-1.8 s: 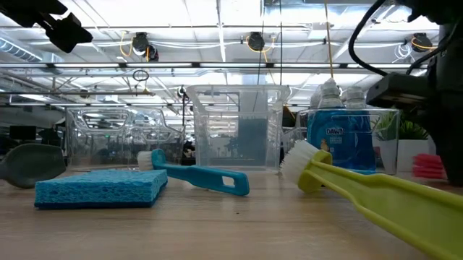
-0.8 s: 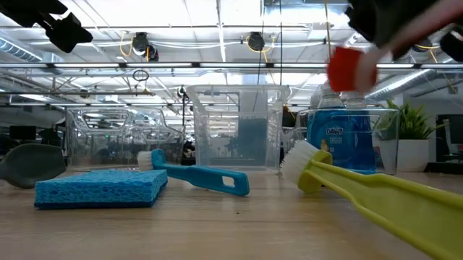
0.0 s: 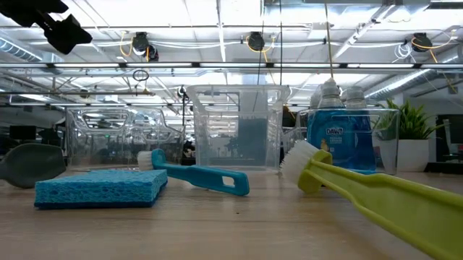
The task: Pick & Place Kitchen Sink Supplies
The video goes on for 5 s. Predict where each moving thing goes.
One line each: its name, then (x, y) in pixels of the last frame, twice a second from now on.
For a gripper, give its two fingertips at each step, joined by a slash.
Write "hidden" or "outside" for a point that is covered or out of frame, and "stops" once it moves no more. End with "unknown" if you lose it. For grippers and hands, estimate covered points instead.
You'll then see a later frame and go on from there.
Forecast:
red dish brush: hidden hidden (234, 23) (240, 49) (241, 87) (240, 107) (239, 104) (245, 107) (248, 109) (244, 141) (242, 149)
robot's left gripper: (93, 40)/(67, 12) (94, 42)/(67, 9) (95, 41)/(72, 11) (98, 44)/(78, 13) (99, 45)/(83, 16) stops
robot's right gripper: outside outside (229, 6)/(230, 9) (240, 41)/(241, 43) (234, 79)/(235, 80) (230, 98)/(232, 99) (231, 98)/(233, 99) (236, 96)/(238, 98) (237, 97)/(240, 100) (238, 98)/(242, 102) (232, 87)/(237, 93)

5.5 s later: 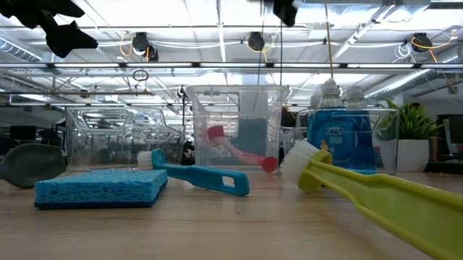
lime green dish brush: (383, 199) (383, 199) (383, 199) (383, 199) (383, 199) (383, 199) (384, 198) (384, 197) (380, 192) (341, 124) (279, 6)
robot's right gripper: outside outside outside (308, 26)/(327, 48) (304, 90)/(327, 107) (297, 109)/(320, 124) (305, 114)/(327, 127) (307, 148)/(331, 161) (313, 186)/(328, 191) (299, 130)/(301, 131) outside

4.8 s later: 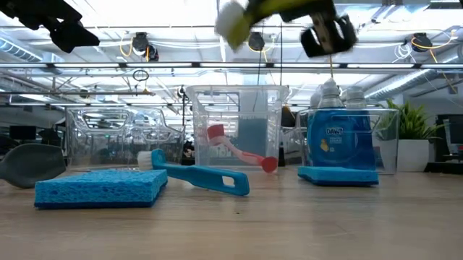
lime green dish brush: (279, 6) hidden hidden hidden (239, 53) (240, 81) (240, 96) (250, 102) (253, 116) (244, 144) (244, 144)
robot's left gripper: (102, 42)/(82, 19) (104, 33)/(82, 5) (105, 27)/outside (101, 38)/(78, 9) (99, 40)/(78, 13) (100, 43)/(80, 15) (101, 44)/(84, 19) (102, 45)/(84, 18) (101, 44)/(84, 18) (102, 45)/(84, 17) (98, 43)/(80, 13)
robot's right gripper: (247, 12)/(248, 13) outside outside outside (235, 30)/(236, 30) (233, 69)/(233, 70) (232, 86)/(232, 86) (238, 93)/(238, 94) (239, 104)/(239, 105) (234, 99)/(239, 104) (215, 20)/(217, 31)

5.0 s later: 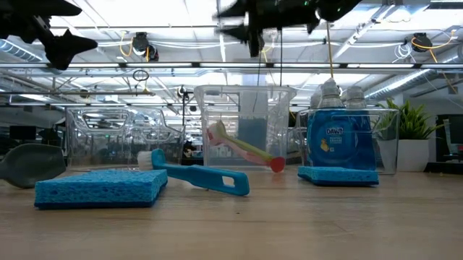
robot's left gripper: (98, 43)/(80, 13) (97, 43)/(75, 8) (94, 40)/(70, 4) (91, 36)/outside (100, 25)/outside (102, 15)/outside (65, 5)/outside outside outside outside/(9, 43) outside/(14, 100)
robot's right gripper: (215, 20)/(217, 31) outside outside outside outside outside/(371, 3) (369, 22)/(358, 37) (369, 25)/(358, 39) stops

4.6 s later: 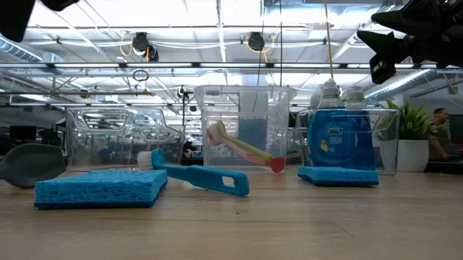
gray spatula: (23, 166) (23, 166) (23, 166) (25, 159) (28, 140) hidden hidden hidden hidden hidden (231, 34)
robot's left gripper: outside/(16, 50) outside/(14, 116) outside outside outside (42, 6)/(45, 4) outside outside outside outside outside

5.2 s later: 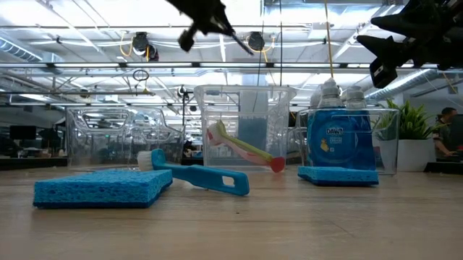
gray spatula: (231, 34) (234, 71) (238, 94) (241, 117) (244, 140) (247, 153) stops
robot's left gripper: (232, 30)/(233, 28) (237, 71)/(238, 69) (239, 93)/(240, 91) (240, 98)/(241, 97) (240, 99)/(245, 94) (249, 56)/(253, 49) outside outside outside outside (109, 1)/outside
robot's right gripper: (369, 31)/(359, 45) (369, 31)/(359, 45) (369, 32)/(359, 47) (369, 32)/(359, 46) (369, 29)/(359, 43) (369, 28)/(359, 42) (369, 26)/(359, 41) (369, 23)/(359, 39) (371, 7)/(360, 24) outside outside

